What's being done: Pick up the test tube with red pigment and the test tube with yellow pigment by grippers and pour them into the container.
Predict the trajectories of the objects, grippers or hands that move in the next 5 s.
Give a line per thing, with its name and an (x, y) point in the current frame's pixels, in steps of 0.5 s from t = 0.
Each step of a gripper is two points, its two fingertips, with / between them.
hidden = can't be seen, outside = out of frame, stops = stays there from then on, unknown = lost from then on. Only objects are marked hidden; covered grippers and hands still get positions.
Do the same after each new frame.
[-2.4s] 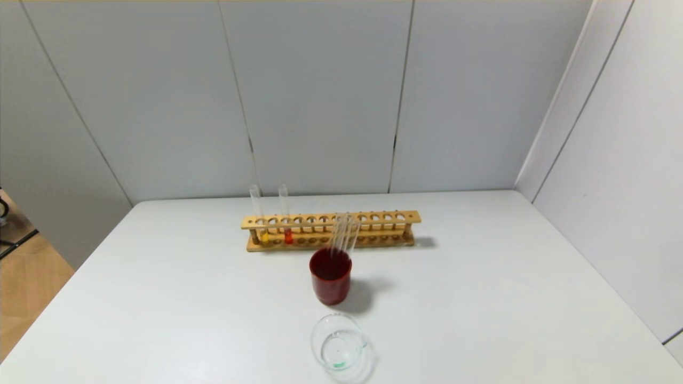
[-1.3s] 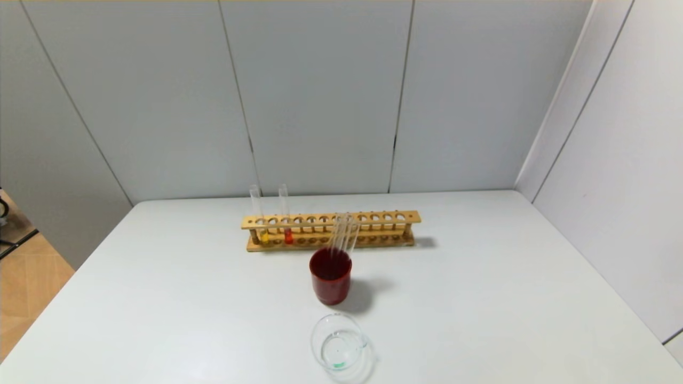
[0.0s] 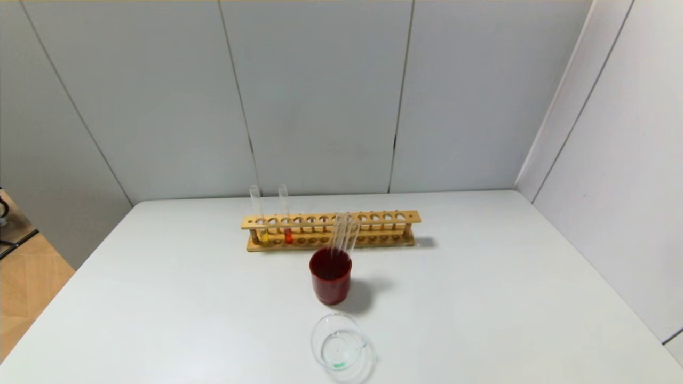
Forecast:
robot's left gripper: outside (44, 171)/(97, 178) (147, 170)/(192, 177) (201, 187)/(243, 198) (219, 202)/(259, 212) (226, 210)/(265, 220) (233, 209)/(270, 218) (238, 208)/(274, 215) (244, 209)/(270, 214) (255, 213)/(260, 214) (251, 206)/(257, 207)

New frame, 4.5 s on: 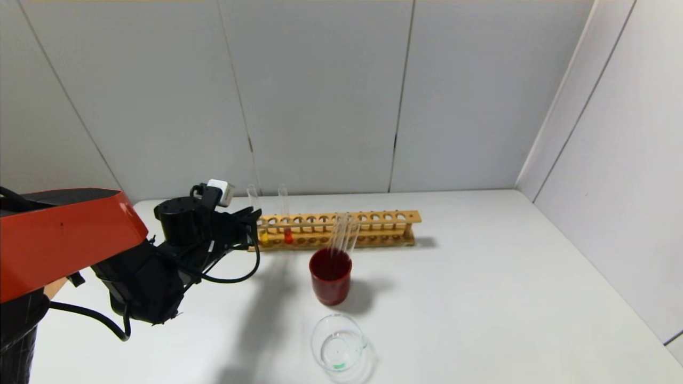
test tube with yellow pigment: (258, 214) (254, 207) (242, 177) (224, 165) (195, 217) (209, 258) (231, 289) (257, 291) (259, 298) hidden (271, 318)
robot's left gripper: (255, 213)/(260, 214) (251, 204)/(256, 205) (238, 168)/(244, 168) (220, 148)/(227, 148) (182, 218)/(190, 223) (189, 270)/(196, 278) (233, 281)/(240, 289) (267, 290)/(272, 299) (261, 287)/(263, 297) (270, 292)/(272, 302) (270, 307)/(271, 317)

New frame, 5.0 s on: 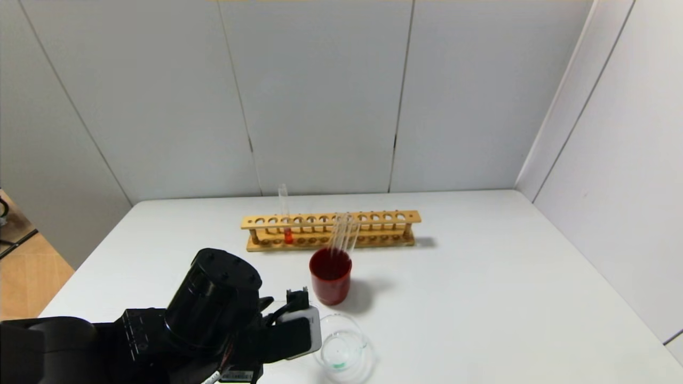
test tube with yellow pigment: (271, 318) (270, 302) (272, 301) (274, 302) (280, 309) (280, 311) (278, 310) stops
robot's left gripper: (270, 307)/(271, 317) (276, 302)/(276, 312) (284, 301)/(283, 311) (282, 303)/(281, 313) (289, 307)/(288, 316) (290, 309)/(288, 318) (285, 307)/(284, 316) (285, 305)/(284, 315) (285, 305)/(283, 314) (289, 308)/(287, 317) (292, 308)/(290, 317)

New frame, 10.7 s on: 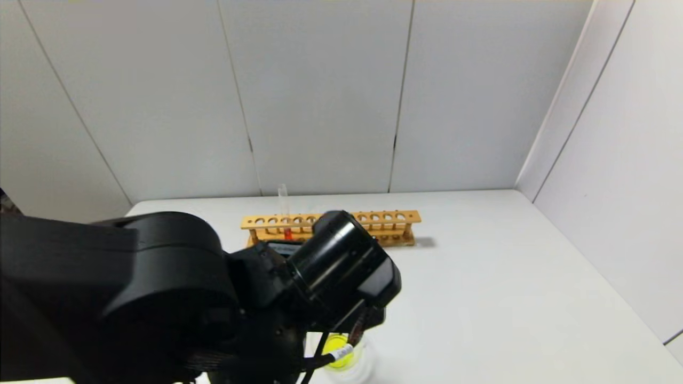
test tube with yellow pigment: hidden hidden (320, 240) (322, 210) (323, 215) (322, 225) (325, 234) (327, 243) stops
robot's left gripper: (296, 273)/(295, 284) (310, 250)/(318, 259) (321, 230)/(330, 233) (320, 199)/(329, 201) (320, 205)/(328, 206) (319, 214)/(326, 216) (319, 220)/(328, 221) (305, 215)/(343, 222) (273, 204)/(325, 211) (232, 206)/(290, 209) (221, 237)/(279, 234)

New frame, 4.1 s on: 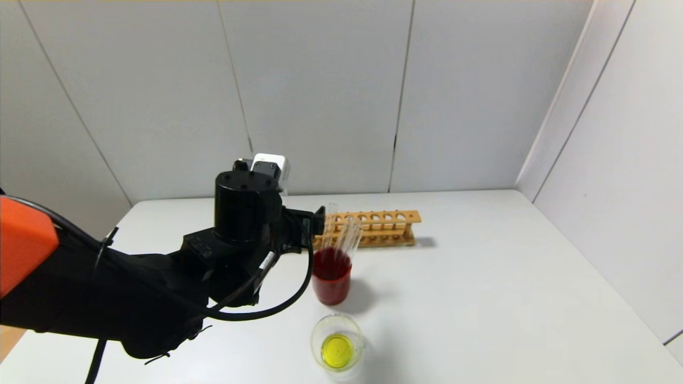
test tube with red pigment: (286, 214) (286, 214) (286, 214) (286, 214) (286, 214) (286, 214) (286, 214) (286, 214) (286, 214) (286, 214) (281, 188)
robot's left gripper: (269, 204)/(322, 211) (227, 210)/(286, 213) (222, 240)/(279, 237) (241, 223)/(292, 219) (255, 217)/(300, 215) (259, 214)/(302, 212) (263, 211)/(304, 210) (269, 212)/(304, 211) (285, 211)/(292, 211) (286, 207)/(292, 207) (283, 180)/(289, 180)

